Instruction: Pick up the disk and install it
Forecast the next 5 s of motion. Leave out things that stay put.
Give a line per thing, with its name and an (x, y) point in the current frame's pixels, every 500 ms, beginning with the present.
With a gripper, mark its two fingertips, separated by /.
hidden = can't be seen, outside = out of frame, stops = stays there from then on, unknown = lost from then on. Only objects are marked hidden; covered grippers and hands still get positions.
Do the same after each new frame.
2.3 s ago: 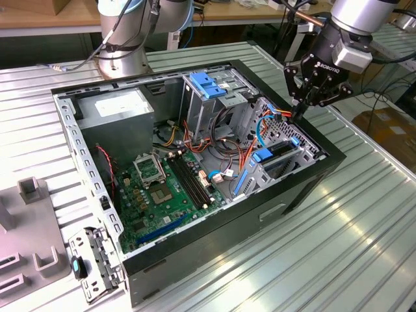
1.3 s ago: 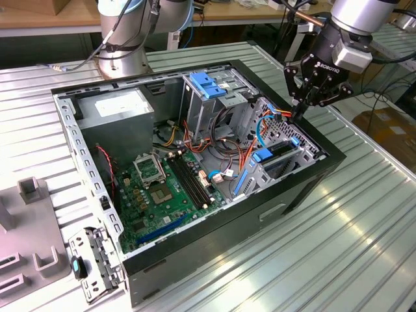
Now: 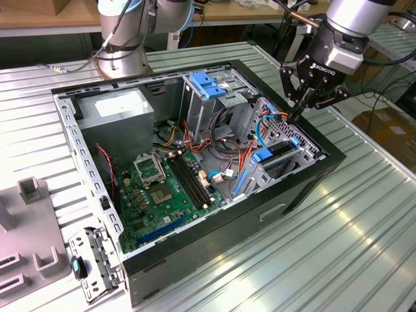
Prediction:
SATA power connector with coloured wires: (288, 118) (287, 118) (285, 119) (284, 119) (283, 120) (281, 121) (280, 121) (279, 122) (279, 123) stops
gripper: (293, 115)/(296, 116) (289, 117)/(292, 118) (288, 117)/(292, 119) (288, 118)/(291, 120) (287, 119)/(290, 121) (286, 119)/(289, 121) (285, 120)/(288, 122) (283, 121)/(285, 123) (282, 121)/(285, 124) (283, 123)/(286, 125) (286, 127)/(289, 129)

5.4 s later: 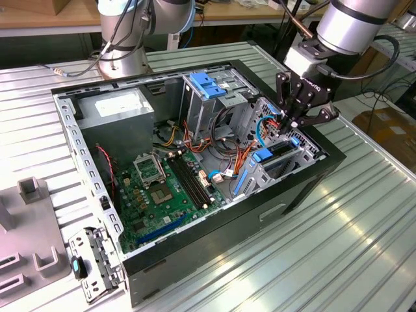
SATA power connector with coloured wires: (278, 127) (279, 128) (279, 130) (280, 132) (281, 134) stops
gripper: (285, 128)/(287, 130) (285, 130)/(287, 132) (287, 133)/(290, 136) (288, 134)/(291, 137) (288, 135)/(291, 137) (288, 135)/(291, 138) stops

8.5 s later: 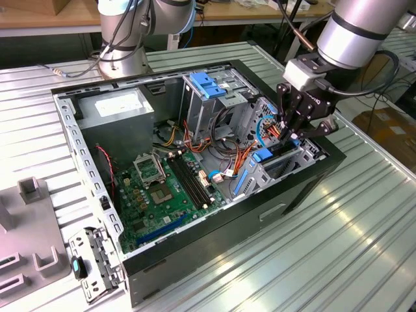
gripper: (285, 138)/(288, 141) (284, 140)/(287, 142) (284, 140)/(287, 142) (285, 136)/(290, 141) (286, 134)/(291, 139) (288, 136)/(288, 137) (288, 136)/(288, 136) (288, 136)/(288, 137) (287, 137)/(288, 137) (292, 128)/(292, 129) (294, 124)/(294, 124)

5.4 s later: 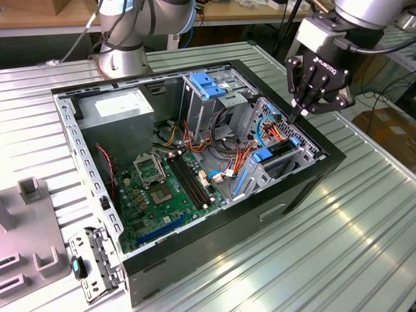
gripper: (295, 119)/(296, 120) (292, 114)/(292, 114) (288, 110)/(288, 110) (282, 106)/(282, 106) (280, 105)/(282, 106) (277, 107)/(283, 110) (276, 108)/(284, 113) (278, 109)/(286, 114) (277, 109)/(286, 114) (275, 111)/(284, 116) (275, 113)/(284, 117)

